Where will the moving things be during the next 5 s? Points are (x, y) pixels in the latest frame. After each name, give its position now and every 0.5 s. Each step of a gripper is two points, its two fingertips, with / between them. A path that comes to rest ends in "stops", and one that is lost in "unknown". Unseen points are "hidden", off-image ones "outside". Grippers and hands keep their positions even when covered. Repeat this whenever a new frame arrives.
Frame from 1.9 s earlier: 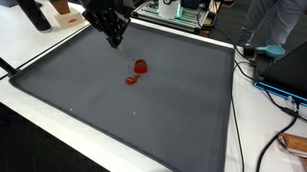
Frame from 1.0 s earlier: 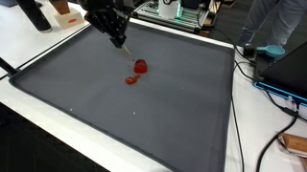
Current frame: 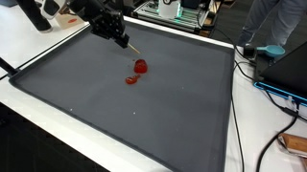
thin wooden skewer: (132, 47) (132, 54) (131, 60) (133, 61) (135, 62) (136, 62) (135, 59) (130, 56) (124, 52) (119, 44) (118, 37)
gripper: (124, 43)/(126, 43) (125, 50)/(127, 50) (123, 56)/(125, 56) (127, 58)/(130, 58) (128, 59)/(131, 58) (129, 58)/(131, 58) (128, 56)/(130, 55) (123, 53)/(125, 52) (115, 47)/(117, 46) (109, 37)/(112, 37) (108, 29)/(111, 29)

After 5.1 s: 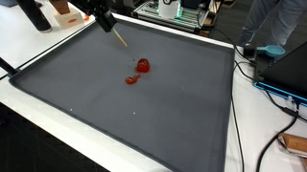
thin wooden skewer: (118, 35) (122, 31) (123, 31) (124, 31) (133, 36) (143, 41) (150, 45) (152, 47) (151, 50) (148, 53) (145, 56)
gripper: (109, 27)/(112, 27) (114, 23)/(117, 23) (115, 23)/(118, 22) (115, 23)/(118, 22) (124, 30)/(127, 29) (136, 38)/(138, 36) (143, 42)/(145, 39) (143, 44)/(145, 42) (142, 48)/(144, 45) (140, 50)/(142, 48) (137, 53)/(139, 51)

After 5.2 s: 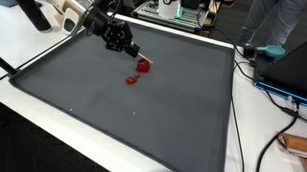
thin wooden skewer: (143, 57) (140, 56) (136, 54) (132, 50) (132, 48) (133, 48) (132, 48) (129, 49) (123, 51) (118, 53) (119, 55)
gripper: (136, 54)/(137, 52) (133, 53)/(135, 52) (128, 49)/(131, 48) (125, 44)/(127, 43) (125, 41)/(128, 41) (126, 41)/(129, 41) (126, 41)/(129, 41) (124, 41)/(127, 42) (121, 44)/(124, 46) (118, 47)/(120, 50) (117, 48)/(119, 50)

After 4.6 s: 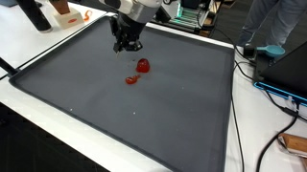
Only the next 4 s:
thin wooden skewer: (118, 54) (119, 55) (121, 57) (122, 59) (122, 61) (121, 62) (123, 63) (128, 60) (132, 55)
gripper: (117, 47)/(119, 50) (117, 48)/(119, 51) (121, 52)/(123, 54) (123, 53)/(125, 56) (123, 55)/(125, 58) (121, 56)/(124, 58) (122, 57)/(125, 59) (125, 53)/(129, 54) (129, 48)/(132, 49)

